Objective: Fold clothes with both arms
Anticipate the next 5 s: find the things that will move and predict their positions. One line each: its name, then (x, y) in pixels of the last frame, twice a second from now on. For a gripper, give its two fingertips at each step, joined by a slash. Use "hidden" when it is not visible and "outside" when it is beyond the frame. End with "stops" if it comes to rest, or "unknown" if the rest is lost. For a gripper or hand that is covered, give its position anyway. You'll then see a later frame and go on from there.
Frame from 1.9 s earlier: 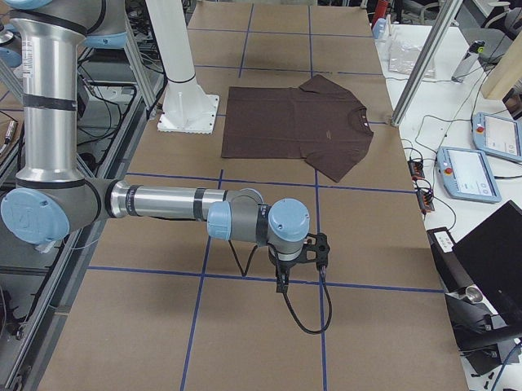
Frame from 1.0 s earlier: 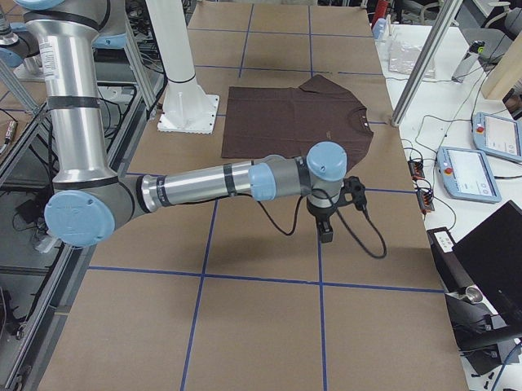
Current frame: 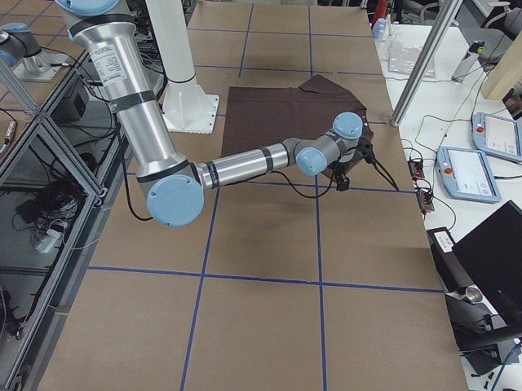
robot's left gripper: outside outside outside outside outside outside outside outside outside outside outside/(331, 1)
robot's right gripper: (331, 168)/(339, 188) (341, 161)/(348, 180) (339, 160)/(345, 177) (337, 168)/(343, 184) (335, 170)/(340, 183) (336, 172)/(339, 179) (340, 165)/(340, 165) (343, 152)/(343, 152) (342, 127)/(342, 127) (332, 120)/(334, 125) (330, 109)/(334, 125)

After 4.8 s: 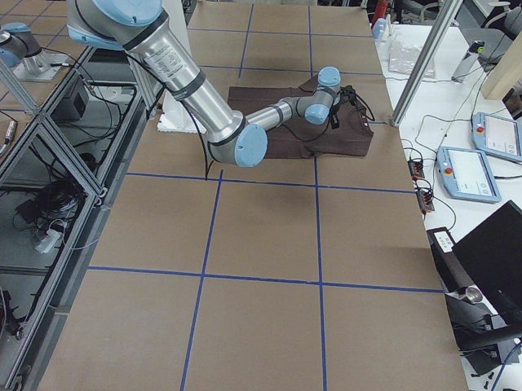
robot's left gripper: outside (336, 4)/(333, 10) (334, 29)/(335, 35) (326, 58)/(329, 65) (318, 71)/(321, 78) (319, 71)/(321, 78) (319, 72)/(322, 78) (320, 73)/(322, 79) (321, 76)/(321, 76) (319, 76)/(319, 76) (323, 83)/(323, 83)
robot's right gripper: (329, 116)/(334, 127) (331, 104)/(332, 120) (329, 106)/(328, 124) (324, 108)/(323, 126) (323, 107)/(322, 125) (322, 108)/(321, 126) stops

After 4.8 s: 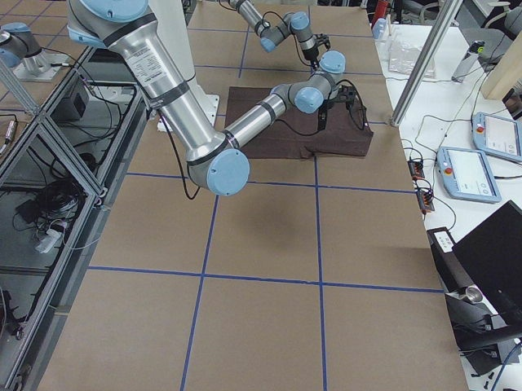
robot's left gripper: (319, 77)/(319, 78) (330, 92)/(330, 92) (327, 101)/(327, 101) (324, 99)/(326, 105) (308, 82)/(311, 91) (297, 63)/(298, 71) (296, 60)/(297, 68) stops
robot's right gripper: (321, 111)/(320, 129) (321, 111)/(320, 129) (322, 110)/(321, 128) (320, 113)/(319, 130) (293, 125)/(291, 142) (250, 136)/(246, 152) (232, 146)/(227, 162) (227, 148)/(223, 163) (227, 152)/(224, 161) (226, 154)/(225, 157) (226, 152)/(226, 153)

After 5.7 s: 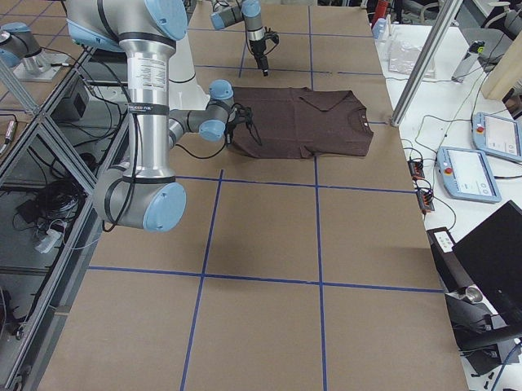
dark brown T-shirt: (297, 123) (297, 123) (298, 123) (298, 123) (298, 122) (297, 121) (294, 120) (285, 119) (290, 119) (295, 119) (300, 119)
robot's left gripper: (260, 69)/(265, 76) (238, 80)/(244, 88) (230, 83)/(236, 91) (229, 85)/(234, 91) (231, 88)/(232, 90) (232, 87)/(232, 88) (230, 76)/(230, 76) (219, 68)/(219, 68) (223, 64)/(223, 64) (254, 59)/(254, 59) (283, 61)/(283, 61)
robot's right gripper: (231, 141)/(231, 142) (231, 139)/(232, 139) (232, 137)/(232, 137) (232, 137)/(232, 137) (234, 137)/(234, 137) (234, 135)/(234, 136) (229, 129)/(229, 129) (214, 122)/(214, 123) (229, 120)/(229, 120) (266, 124)/(266, 124) (302, 126)/(302, 126)

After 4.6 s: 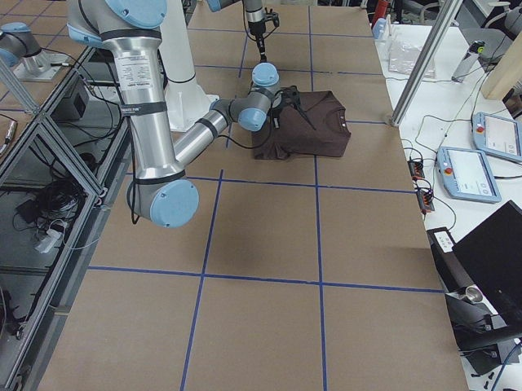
dark brown T-shirt: (297, 119) (301, 120) (305, 120) (309, 121) (310, 121) stops
robot's left gripper: (263, 59)/(263, 59) (290, 63)/(290, 63) (308, 68)/(308, 68) (317, 72)/(317, 73) (322, 77)/(322, 77) (327, 75)/(327, 76) (330, 77)/(330, 77) (331, 77)/(331, 78) (331, 77)/(332, 78) (329, 72)/(334, 80) (328, 71)/(333, 80)
robot's right gripper: (277, 124)/(277, 125) (309, 128)/(310, 129) (326, 135)/(326, 135) (331, 140)/(331, 140) (335, 140)/(335, 140) (337, 141)/(337, 141) (343, 142)/(343, 142) (345, 141)/(345, 141) (344, 141)/(344, 144) (335, 135)/(337, 149) (305, 137)/(303, 154)

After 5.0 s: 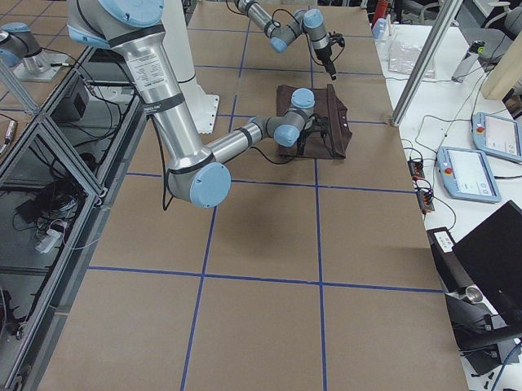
dark brown T-shirt: (313, 122) (313, 122) (313, 122) (313, 122) (305, 127) (285, 136) (249, 144) (240, 146) stops
robot's left gripper: (328, 71)/(333, 80) (327, 72)/(333, 80) (327, 72)/(333, 80) (327, 72)/(333, 80) (327, 72)/(333, 80) (327, 71)/(333, 79) (326, 70)/(331, 77) (303, 77)/(308, 85) (259, 92)/(266, 100) (247, 101)/(254, 108) (249, 104)/(253, 109)
robot's right gripper: (302, 138)/(301, 154) (285, 141)/(283, 158) (281, 144)/(279, 160) (282, 150)/(281, 161) (279, 154)/(279, 155) (237, 155)/(237, 156) (185, 144)/(185, 146) (211, 125)/(209, 139) (243, 113)/(238, 132) (251, 108)/(246, 127) (252, 107)/(247, 126)

